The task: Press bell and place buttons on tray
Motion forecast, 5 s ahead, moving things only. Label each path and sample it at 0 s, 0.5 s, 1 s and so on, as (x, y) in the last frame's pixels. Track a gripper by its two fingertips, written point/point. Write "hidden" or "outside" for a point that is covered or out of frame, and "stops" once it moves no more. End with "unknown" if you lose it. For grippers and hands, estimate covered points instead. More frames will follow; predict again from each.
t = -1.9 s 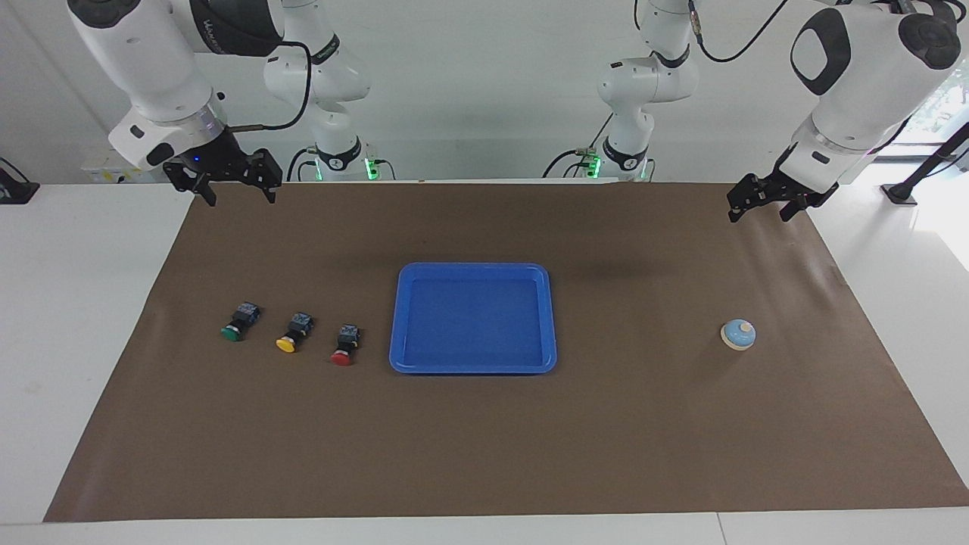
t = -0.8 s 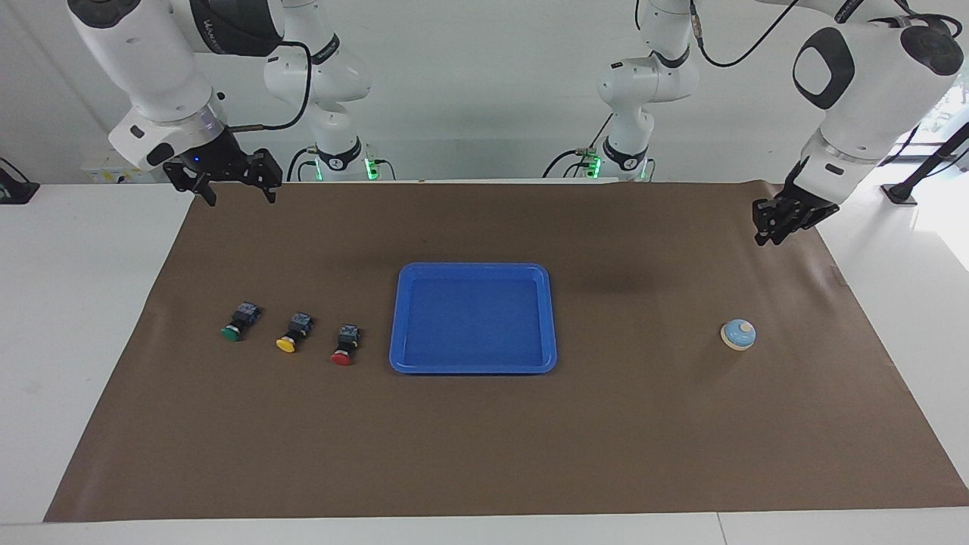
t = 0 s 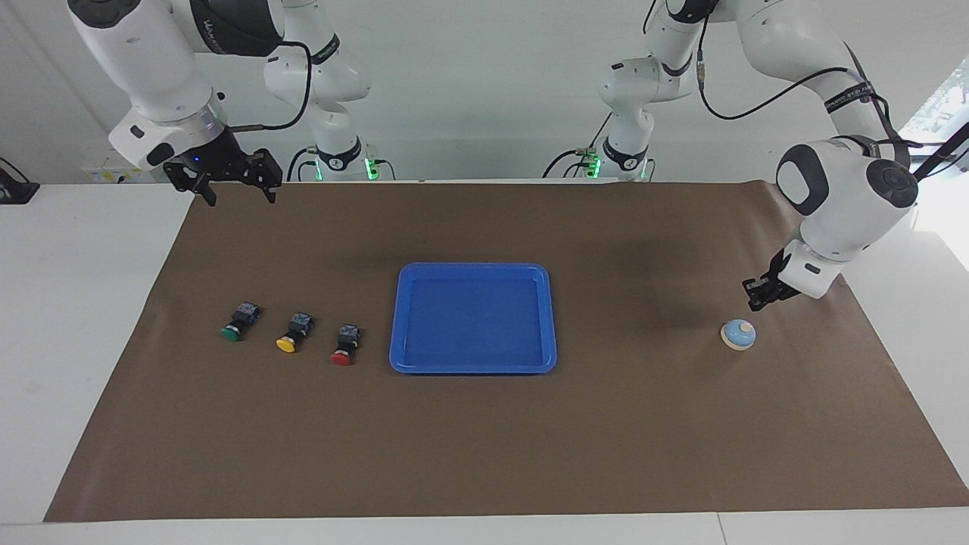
robot's left gripper: (759, 304)/(759, 304) (750, 322)/(750, 322) (749, 329)/(749, 329) (746, 295)/(770, 293) (734, 235)/(779, 233) (726, 233)/(771, 232) (726, 228)/(771, 227) (721, 225)/(767, 224) (726, 218)/(773, 218) stops
robot's right gripper: (216, 201)/(270, 198) (216, 201)/(270, 198) (216, 201)/(270, 198) (216, 201)/(270, 198) (216, 201)/(270, 198) (214, 201)/(269, 198) (219, 218)/(273, 216) (282, 288)/(329, 290) (314, 332)/(357, 334) (320, 342)/(361, 345) (334, 346)/(361, 348)

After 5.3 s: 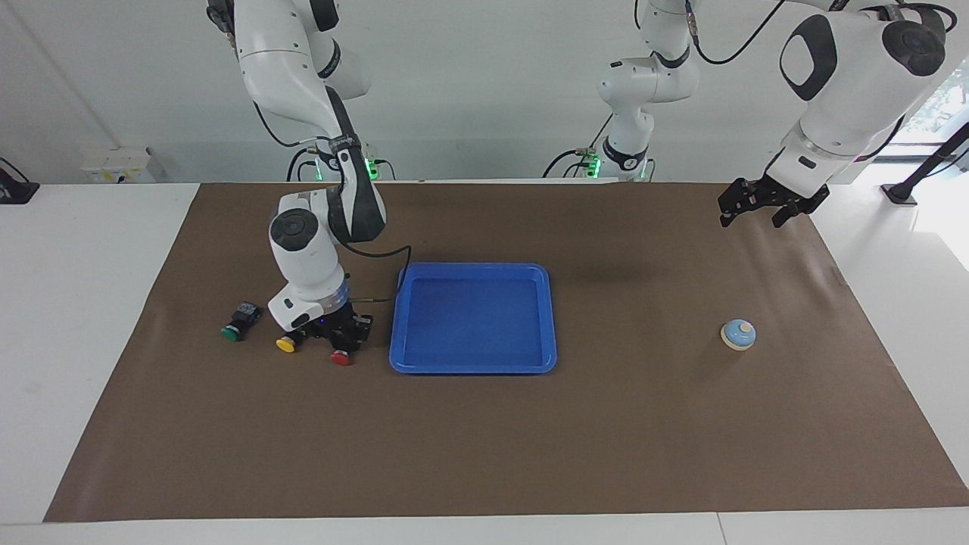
red push button: (344, 345) (386, 329) (422, 317) (434, 320) stops
yellow push button: (294, 333) (294, 333) (294, 333) (294, 333) (294, 333) (294, 333) (294, 333) (294, 333) (299, 334) (330, 329) (403, 319)
robot's right gripper: (339, 347)/(357, 348) (362, 328)/(382, 328) (426, 320)/(444, 318) (430, 320)/(449, 319) (375, 306)/(419, 307) (270, 311)/(313, 318) (277, 327)/(316, 333) (286, 326)/(322, 332) (299, 329)/(316, 331) (326, 321)/(345, 322) (435, 309)/(455, 308)

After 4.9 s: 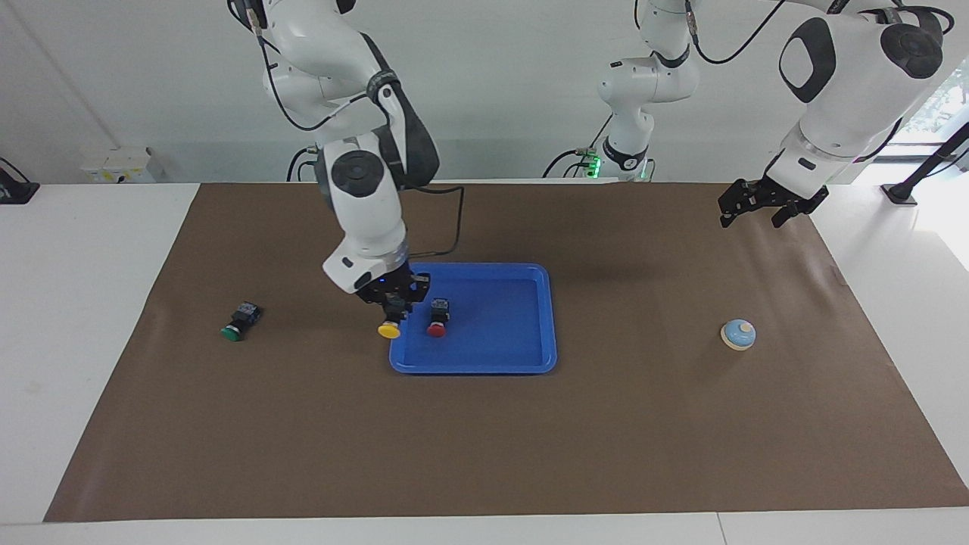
yellow push button: (392, 319) (464, 319) (480, 321) stops
green push button: (239, 321) (239, 321) (239, 321) (239, 321) (239, 321) (239, 321) (239, 321) (240, 321) (264, 318) (344, 304) (493, 306)
robot's right gripper: (421, 308)/(441, 307) (465, 321)/(483, 319) (473, 318)/(491, 315) (450, 298)/(492, 299) (281, 295)/(326, 302) (209, 314)/(251, 321) (220, 321)/(258, 329) (235, 323)/(256, 327) (257, 318)/(277, 320) (371, 292)/(392, 293) (481, 304)/(501, 305)

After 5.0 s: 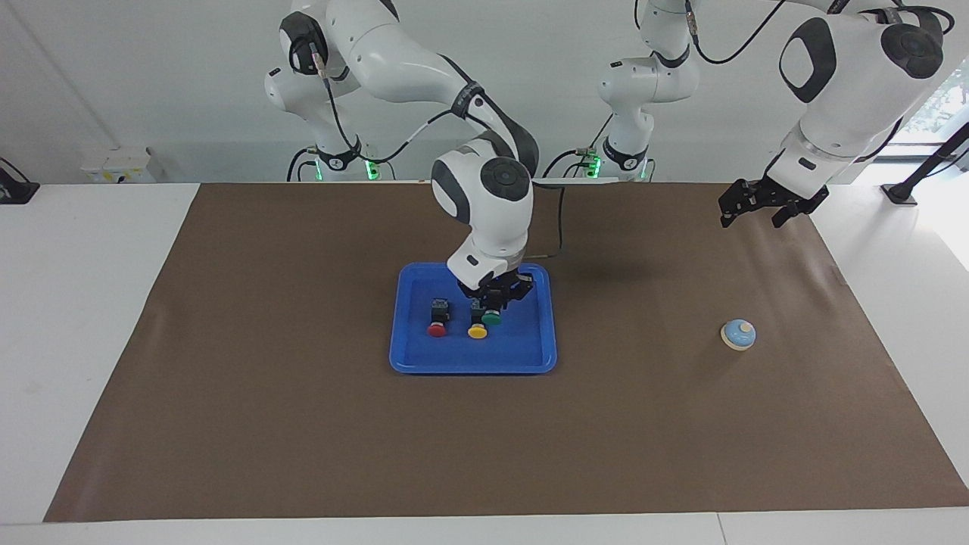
green push button: (492, 306) (519, 319) stops
robot's left gripper: (730, 221)/(778, 220) (730, 221)/(778, 220) (730, 221)/(778, 220) (731, 221)/(778, 220) (731, 221)/(778, 220) (731, 221)/(778, 220) (730, 222)/(778, 221) (766, 247)/(776, 246) (754, 305)/(754, 305) (753, 318)/(754, 318) (752, 328)/(752, 328)
robot's right gripper: (481, 304)/(501, 305) (512, 321)/(530, 321) (482, 310)/(524, 314) (332, 283)/(382, 288) (243, 253)/(294, 253) (237, 192)/(288, 192) (224, 206)/(275, 205) (214, 210)/(266, 211) stops

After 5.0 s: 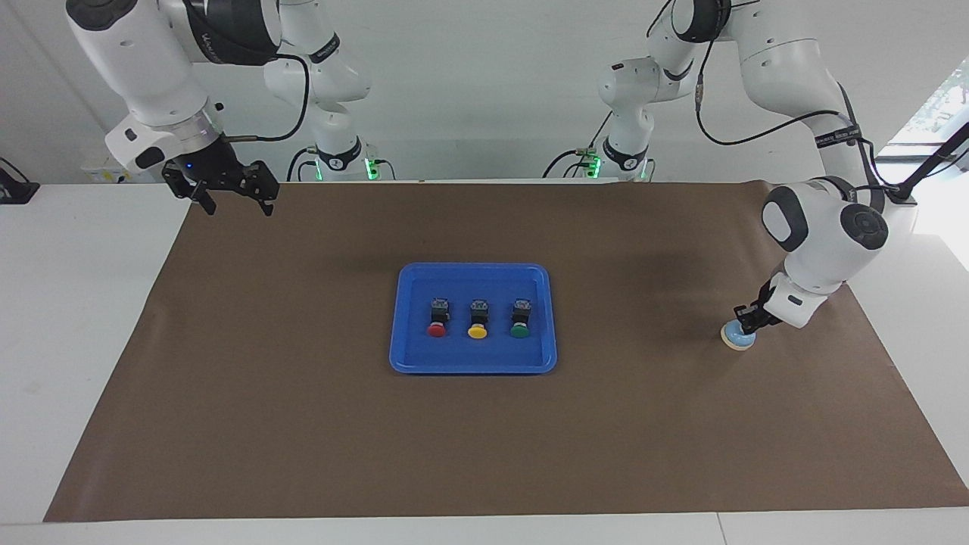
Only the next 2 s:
robot's left gripper: (752, 328)/(752, 328) (751, 313)/(767, 311) (744, 238)/(790, 235) (739, 221)/(786, 219) (740, 219)/(787, 217)

